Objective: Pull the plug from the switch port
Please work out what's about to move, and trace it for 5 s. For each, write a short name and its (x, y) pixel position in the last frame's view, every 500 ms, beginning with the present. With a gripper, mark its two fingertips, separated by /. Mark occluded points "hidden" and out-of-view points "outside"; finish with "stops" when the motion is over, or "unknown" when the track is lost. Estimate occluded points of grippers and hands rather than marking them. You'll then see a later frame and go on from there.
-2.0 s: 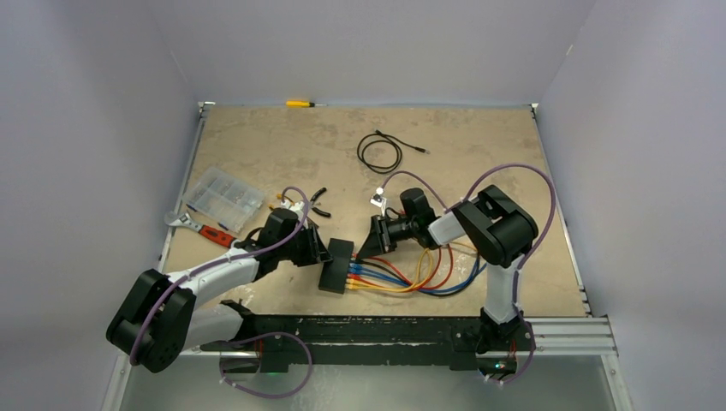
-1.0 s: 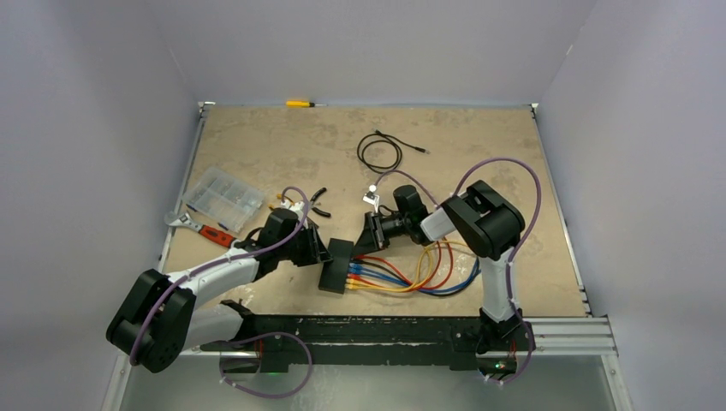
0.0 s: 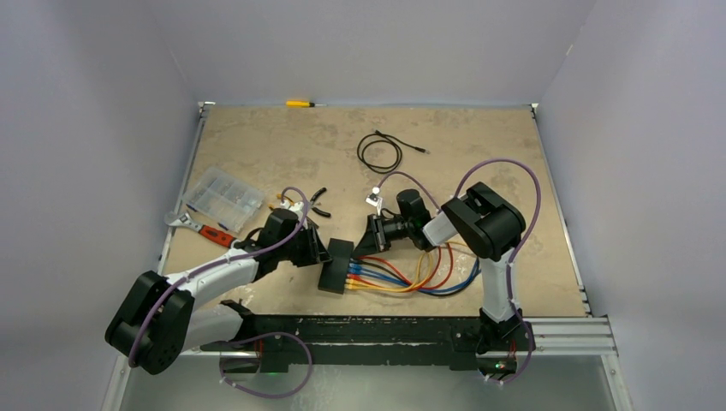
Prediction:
black network switch: (336, 266) (336, 266) (331, 263) (327, 259) stops
robot's left gripper: (325, 258)/(330, 257) (325, 257)/(329, 256) (326, 256)/(329, 255) (322, 254)/(327, 252) (313, 253)/(335, 246) (307, 259)/(336, 256) (307, 256)/(336, 254) (313, 254)/(335, 253) stops
robot's right gripper: (352, 256)/(354, 256) (352, 256)/(353, 256) (356, 256)/(357, 256) (354, 253)/(355, 253) (341, 245)/(342, 245) (340, 246)/(342, 245) (340, 246)/(342, 246) (340, 246)/(342, 246) (341, 246)/(342, 246) stops

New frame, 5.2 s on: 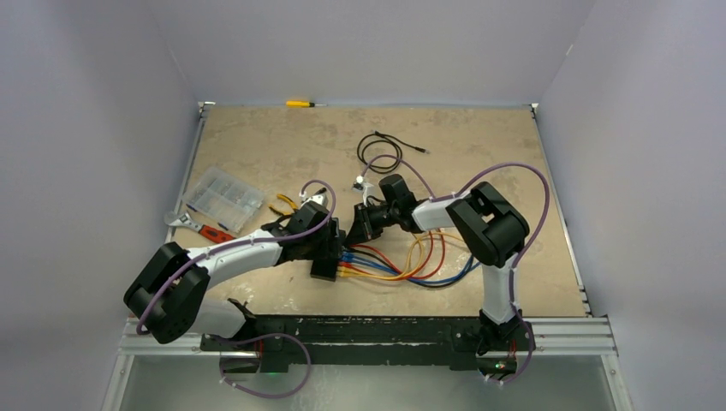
robot's right gripper: (346, 244)/(348, 243) (348, 243)/(349, 243) (350, 243)/(351, 243) (355, 243)/(356, 242) (366, 245)/(367, 245) (362, 219)/(364, 219) (367, 214)/(384, 208) (374, 241)/(386, 237) (374, 250)/(380, 248) (375, 249)/(386, 245) (381, 246)/(381, 245)

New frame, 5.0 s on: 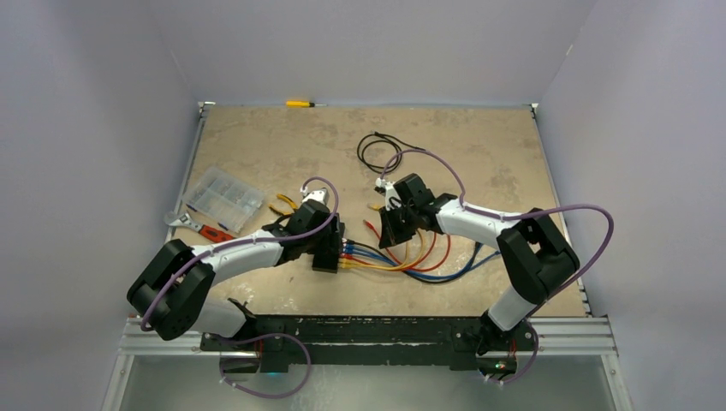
red ethernet cable: (410, 242) (403, 231) (395, 215) (389, 199) (382, 182) (379, 166) (384, 168) (394, 181) (405, 171) (408, 166) (402, 164)
robot's right gripper: (381, 245)/(381, 245) (371, 224)/(371, 224) (362, 191)/(362, 191) (367, 174)/(367, 174) (368, 166)/(368, 166) (371, 162)/(371, 162) (375, 161)/(375, 161) (378, 164)/(378, 164) (396, 149)/(396, 149) (391, 143)/(391, 143) (385, 134)/(385, 134)

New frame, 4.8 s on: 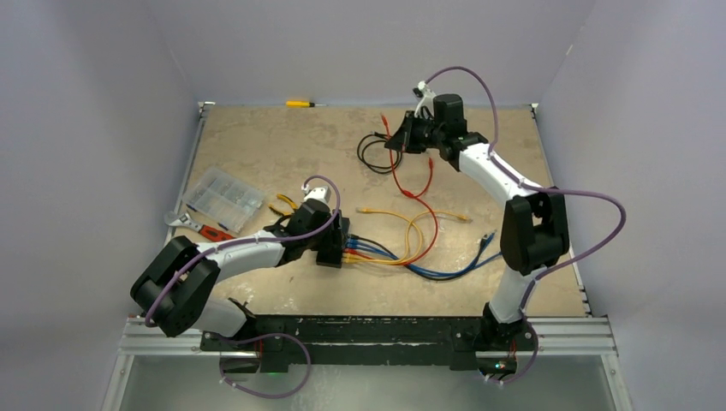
red ethernet cable: (406, 170) (396, 153) (393, 148) (392, 146) (393, 158) stops
robot's left gripper: (324, 243)/(344, 242) (324, 242)/(344, 242) (324, 242)/(344, 241) (324, 241)/(344, 241) (323, 243)/(343, 243) (323, 243)/(344, 243) (320, 251)/(343, 250) (318, 253)/(344, 252) (318, 258)/(335, 257) (321, 254)/(333, 253) (317, 251)/(334, 249)
robot's right gripper: (387, 145)/(387, 145) (377, 123)/(377, 123) (370, 115)/(370, 115) (371, 111)/(372, 112) (373, 115)/(390, 118) (378, 122)/(401, 124) (384, 168)/(406, 168) (368, 213)/(387, 209) (354, 245)/(368, 240) (355, 253)/(359, 251) (349, 253)/(352, 252)

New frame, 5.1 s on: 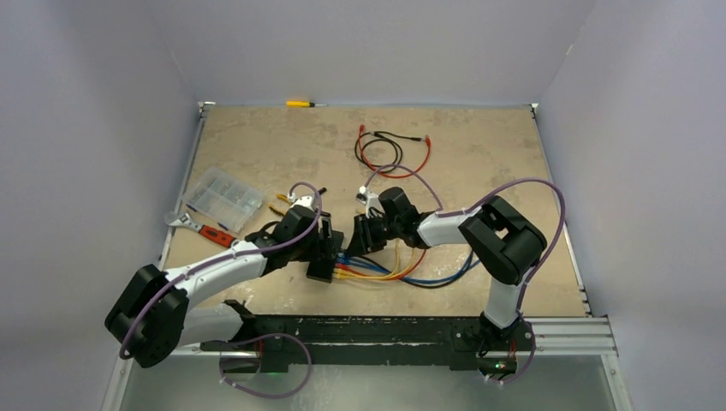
robot's left gripper: (313, 252)/(336, 250) (308, 258)/(338, 257) (310, 264)/(340, 265) (313, 262)/(334, 263) stops

